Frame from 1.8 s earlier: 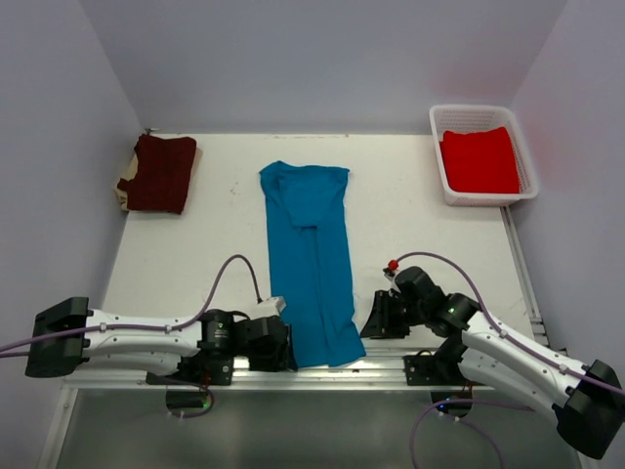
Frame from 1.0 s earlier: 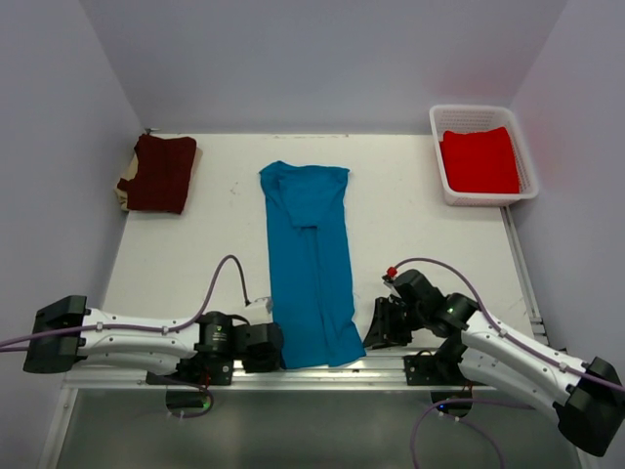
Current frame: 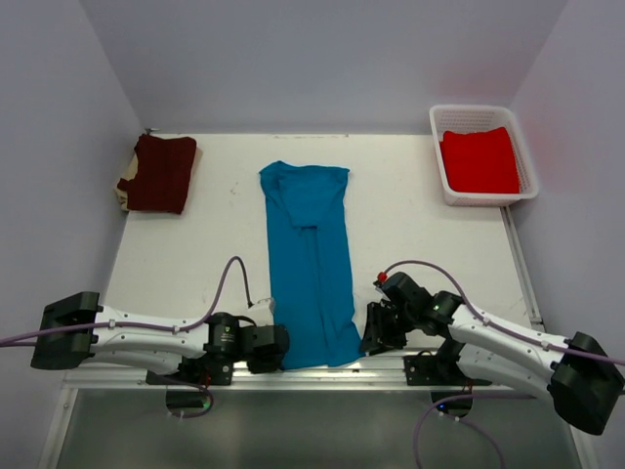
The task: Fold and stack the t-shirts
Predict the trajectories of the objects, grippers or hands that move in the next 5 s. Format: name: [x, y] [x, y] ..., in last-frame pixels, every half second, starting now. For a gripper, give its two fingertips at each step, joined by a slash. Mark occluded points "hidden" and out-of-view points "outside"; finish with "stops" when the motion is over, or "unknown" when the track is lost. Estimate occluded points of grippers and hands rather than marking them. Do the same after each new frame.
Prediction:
teal t-shirt: [311, 263] [311, 263] [311, 263] [311, 260] [311, 252] [311, 244] [311, 239] stops
robot's left gripper: [281, 366]/[281, 366] [281, 367]/[281, 367] [283, 364]/[283, 364] [292, 370]/[292, 370] [286, 334]/[286, 334] [283, 288]/[283, 288] [280, 270]/[280, 270] [248, 238]/[279, 230] [247, 246]/[277, 239] [245, 254]/[270, 248] [259, 253]/[277, 251]
robot's right gripper: [359, 351]/[369, 352] [354, 348]/[354, 348] [363, 349]/[363, 349] [364, 349]/[364, 349] [354, 309]/[354, 309] [350, 269]/[350, 269] [350, 252]/[350, 252] [334, 212]/[364, 213] [333, 219]/[353, 218] [326, 221]/[333, 221] [329, 223]/[337, 222]

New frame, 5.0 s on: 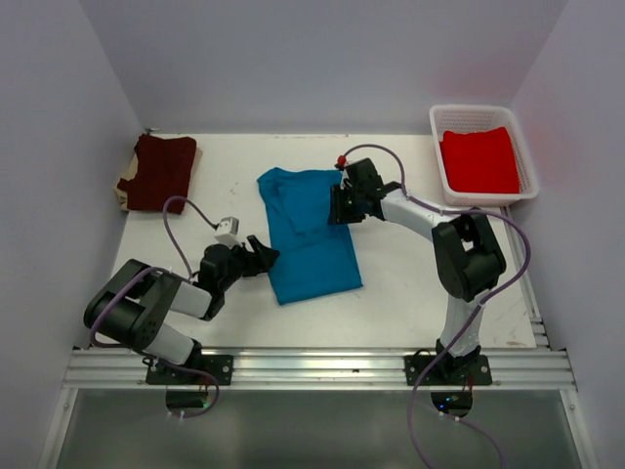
robot's left gripper: [260, 253]/[278, 251] [265, 251]/[279, 250] [270, 251]/[278, 251] [277, 250]/[280, 250] [282, 233]/[285, 233] [287, 230]/[289, 230] [269, 235]/[282, 234] [264, 244]/[278, 242] [285, 247]/[286, 247] [285, 235]/[285, 235] [287, 237]/[288, 237]
robot's right gripper: [330, 222]/[337, 221] [331, 223]/[338, 222] [333, 229]/[337, 228] [335, 226]/[335, 226] [339, 220]/[339, 220] [344, 219]/[344, 219] [345, 227]/[345, 227] [344, 228]/[344, 228] [344, 228]/[344, 228] [345, 227]/[345, 227] [348, 221]/[348, 221]

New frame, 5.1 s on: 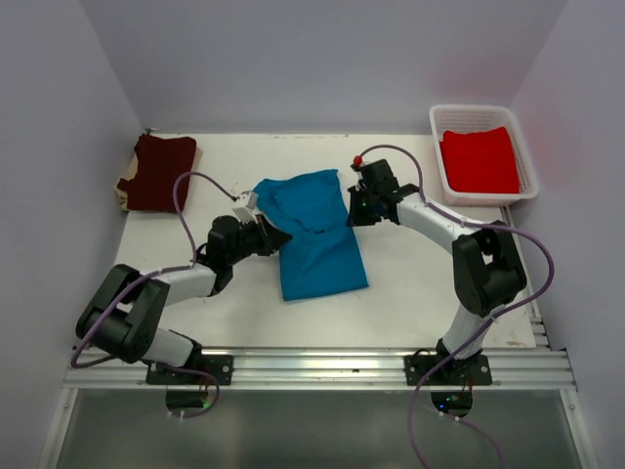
teal t-shirt: [313, 235] [315, 237] [316, 239] [318, 251] [318, 260] stops
robot's left gripper: [290, 235]/[290, 235] [288, 240]/[290, 240] [292, 247]/[293, 247] [297, 275]/[298, 274] [291, 282]/[297, 281] [281, 288]/[295, 284] [288, 289]/[288, 289] [290, 287]/[290, 287] [298, 274]/[298, 274] [297, 277]/[297, 277] [302, 272]/[302, 272]
robot's right gripper: [349, 223]/[349, 223] [349, 225]/[349, 225] [348, 229]/[348, 229] [351, 236]/[351, 236] [356, 247]/[356, 247] [356, 246]/[356, 246] [356, 247]/[356, 247] [356, 247]/[356, 247] [358, 240]/[358, 240] [361, 242]/[361, 242] [361, 244]/[361, 244]

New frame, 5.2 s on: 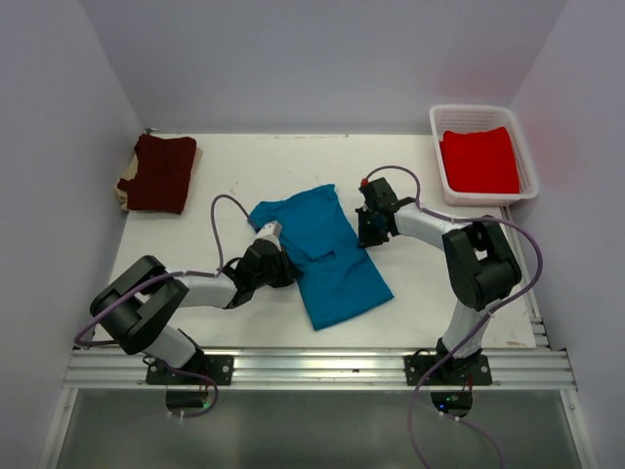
teal t-shirt: [322, 256] [321, 256] [313, 265] [312, 265] [315, 257] [318, 247] [320, 238] [320, 238] [320, 238] [319, 244] [319, 247]
robot's left gripper: [300, 272]/[300, 272] [297, 275]/[297, 275] [269, 275]/[296, 270] [272, 255]/[272, 255] [279, 244]/[279, 244] [291, 217]/[291, 217] [273, 212]/[284, 212] [266, 295]/[277, 295] [275, 297]/[284, 298] [279, 301]/[279, 301] [282, 309]/[282, 309]
robot's right gripper: [361, 245]/[361, 245] [353, 244]/[365, 244] [345, 230]/[369, 230] [340, 226]/[340, 226] [339, 229]/[339, 229] [346, 218]/[346, 218] [338, 216]/[355, 216] [354, 286]/[377, 287] [346, 293]/[359, 297] [355, 301]/[355, 301] [361, 301]/[361, 301]

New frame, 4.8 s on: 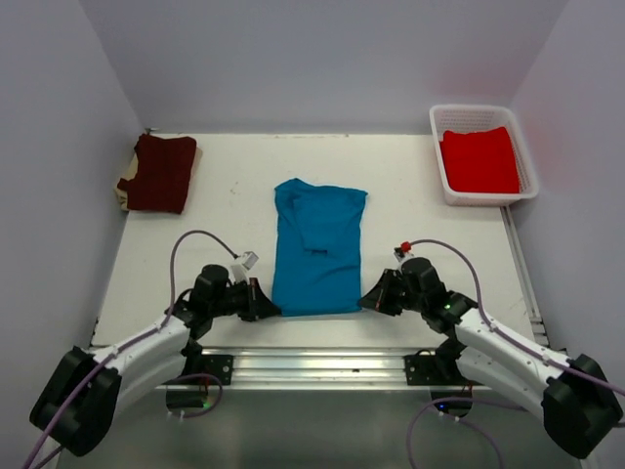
teal t-shirt: [318, 249] [320, 245] [321, 233] [322, 219] [323, 204] [323, 199] [324, 206] [328, 229] [326, 278] [325, 288] [325, 288]
robot's left gripper: [280, 310]/[280, 310] [279, 298]/[279, 298] [290, 246]/[290, 246] [290, 199]/[290, 199] [263, 163]/[288, 160] [271, 191]/[295, 189] [301, 197]/[319, 195] [304, 225]/[324, 225] [301, 289]/[322, 293] [284, 280]/[311, 282] [263, 302]/[292, 300]
robot's right gripper: [359, 303]/[359, 303] [364, 283]/[364, 283] [366, 239]/[366, 239] [363, 188]/[363, 188] [346, 165]/[375, 169] [346, 167]/[346, 167] [337, 195]/[337, 195] [344, 229]/[344, 229] [354, 275]/[354, 275] [348, 259]/[375, 259] [354, 267]/[375, 269]

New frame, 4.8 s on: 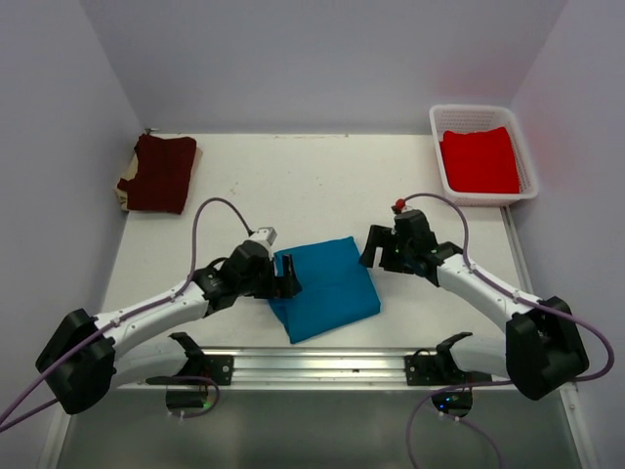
teal t-shirt: [325, 288] [325, 288] [325, 289] [327, 289] [329, 288] [324, 284] [329, 280] [319, 272] [262, 219] [199, 158] [170, 157]
robot's left gripper: [271, 287]/[300, 288] [265, 307]/[293, 303] [275, 302]/[301, 297] [280, 300]/[306, 294] [285, 298]/[310, 292] [286, 298]/[311, 292] [315, 289]/[330, 285] [313, 289]/[315, 289] [254, 218]/[256, 217] [164, 120]/[166, 119] [173, 175]/[174, 173]
robot's right gripper: [360, 261]/[386, 265] [362, 270]/[362, 270] [351, 279]/[352, 279] [365, 265]/[378, 264] [336, 282]/[336, 282] [332, 283]/[332, 283] [332, 282]/[332, 282] [335, 285]/[335, 285] [335, 274]/[343, 272] [347, 284]/[352, 282] [355, 286]/[360, 285]

